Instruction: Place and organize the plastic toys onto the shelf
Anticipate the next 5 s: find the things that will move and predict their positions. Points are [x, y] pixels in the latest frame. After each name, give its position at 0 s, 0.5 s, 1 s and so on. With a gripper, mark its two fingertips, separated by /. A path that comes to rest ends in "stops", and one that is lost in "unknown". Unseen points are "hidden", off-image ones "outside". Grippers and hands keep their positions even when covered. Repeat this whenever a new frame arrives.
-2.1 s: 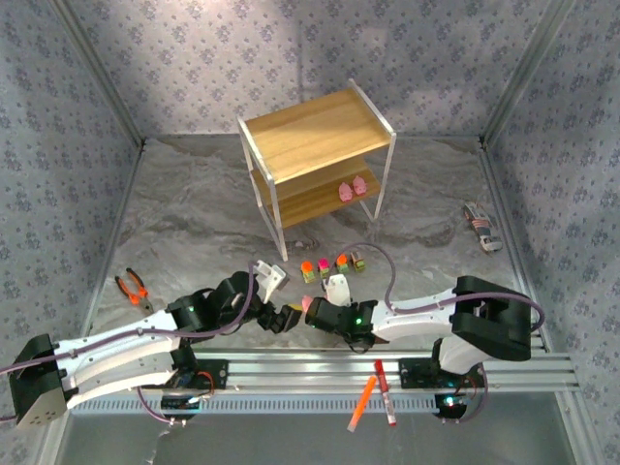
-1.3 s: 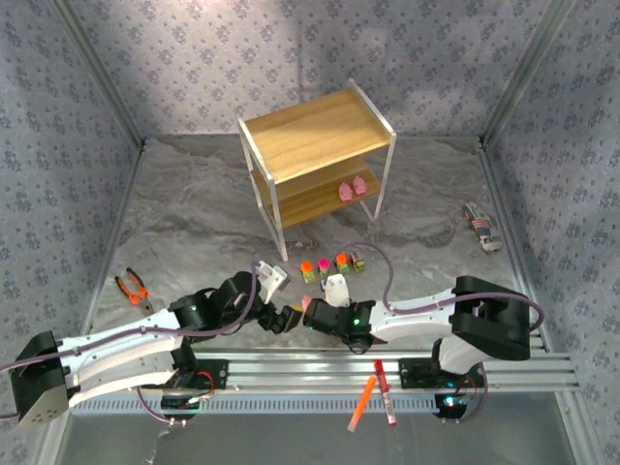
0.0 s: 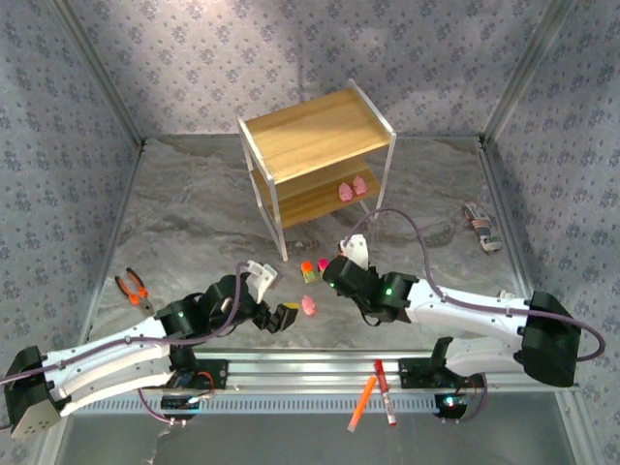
robot's right gripper: [340, 267]/[349, 265] [342, 246]/[351, 245] [331, 226]/[341, 225] [323, 212]/[332, 211] [321, 204]/[331, 203] [321, 200]/[330, 199] [325, 209]/[335, 208] [326, 207]/[336, 206] [323, 204]/[333, 202] stops

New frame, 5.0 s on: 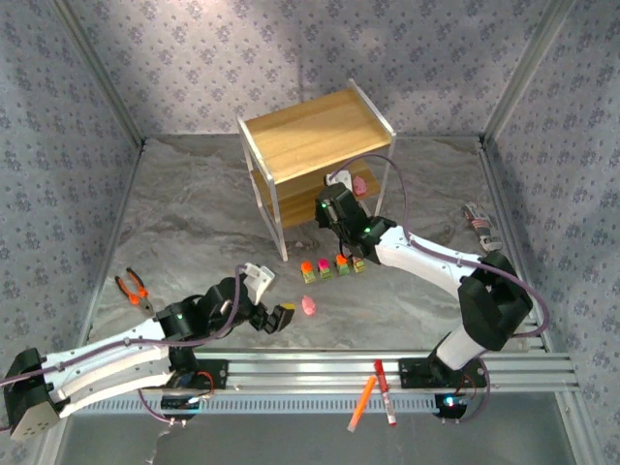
robot's right gripper: [323, 201]/[334, 200] [322, 201]/[334, 200] [321, 201]/[335, 200] [321, 200]/[336, 198] [325, 205]/[341, 203] [332, 227]/[348, 224] [326, 269]/[342, 264] [315, 301]/[332, 293] [309, 313]/[325, 308] [302, 311]/[318, 307] [302, 311]/[317, 308]

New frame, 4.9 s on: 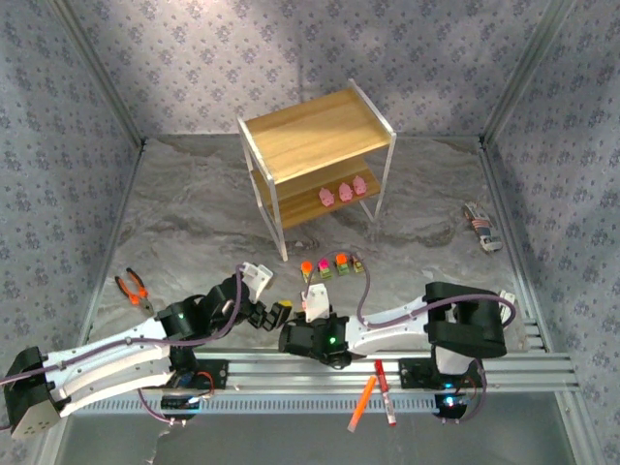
pink toy pig: [308, 305] [308, 305] [308, 305] [308, 305] [308, 305] [308, 305] [307, 301] [309, 301] [313, 295] [317, 287] [319, 276]
robot's right gripper: [303, 311]/[318, 308] [304, 310]/[318, 308] [306, 310]/[319, 308] [305, 310]/[318, 307] [305, 309]/[317, 307] [307, 307]/[315, 305] [308, 306]/[313, 305] [311, 307]/[317, 306] [316, 303]/[321, 302] [319, 295]/[325, 295] [319, 286]/[325, 286]

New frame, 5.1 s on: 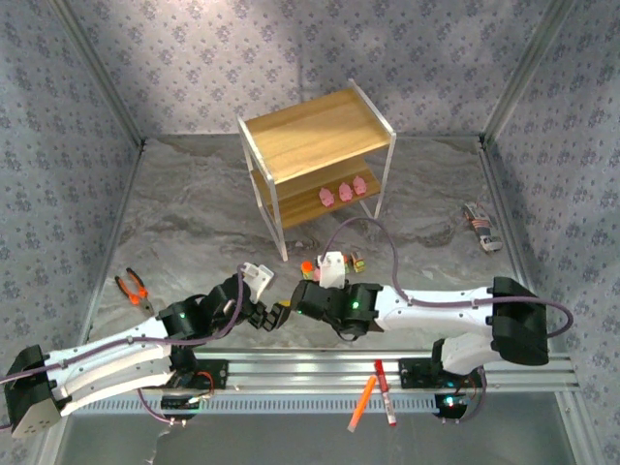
pink toy pig: [320, 274] [317, 257] [321, 232] hidden hidden hidden hidden hidden hidden hidden hidden
robot's right gripper: [319, 284]/[325, 284] [318, 266]/[325, 265] [319, 240]/[325, 240] [311, 224]/[317, 223] [307, 217]/[313, 216] [308, 215]/[314, 214] [308, 212]/[314, 211] [306, 209]/[313, 208] stops

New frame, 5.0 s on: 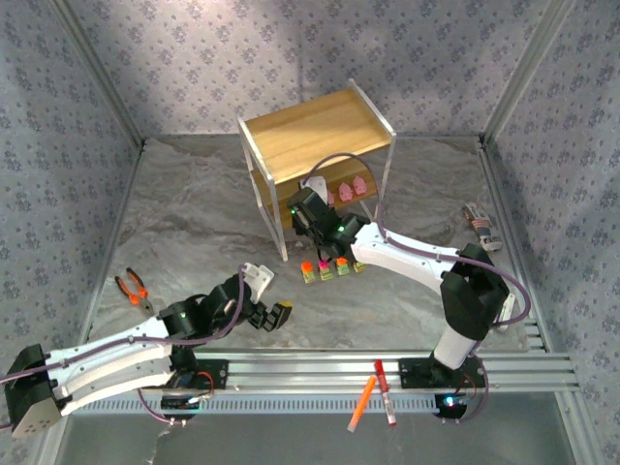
robot's left gripper: [261, 282]/[288, 303] [261, 282]/[288, 303] [261, 282]/[288, 303] [261, 282]/[288, 303] [261, 282]/[288, 303] [261, 282]/[288, 303] [261, 282]/[288, 303] [267, 285]/[292, 307] [279, 281]/[303, 305] [287, 278]/[311, 303] [286, 277]/[310, 302]
robot's right gripper: [302, 209]/[312, 208] [302, 209]/[313, 208] [301, 209]/[313, 208] [301, 209]/[314, 208] [301, 209]/[314, 207] [300, 208]/[316, 206] [303, 211]/[321, 208] [320, 227]/[339, 224] [348, 247]/[371, 245] [363, 264]/[391, 262] [362, 270]/[387, 266]

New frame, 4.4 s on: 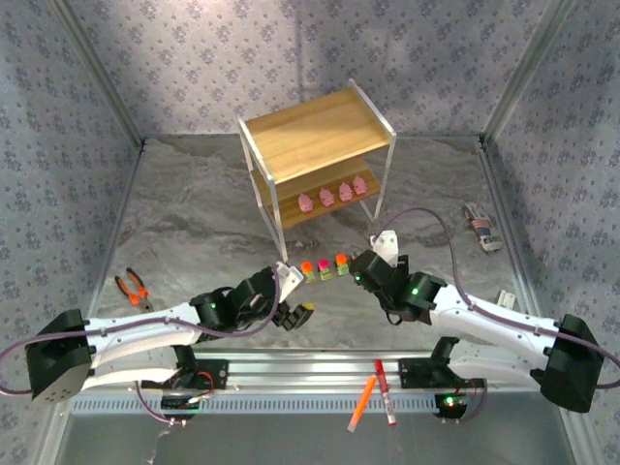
robot's right gripper: [362, 260]/[391, 258] [363, 270]/[390, 267] [360, 267]/[377, 263] [353, 263]/[369, 258] [353, 259]/[367, 255] [352, 259]/[365, 255] [352, 259]/[365, 255] [350, 257]/[363, 253] [352, 257]/[363, 253] stops

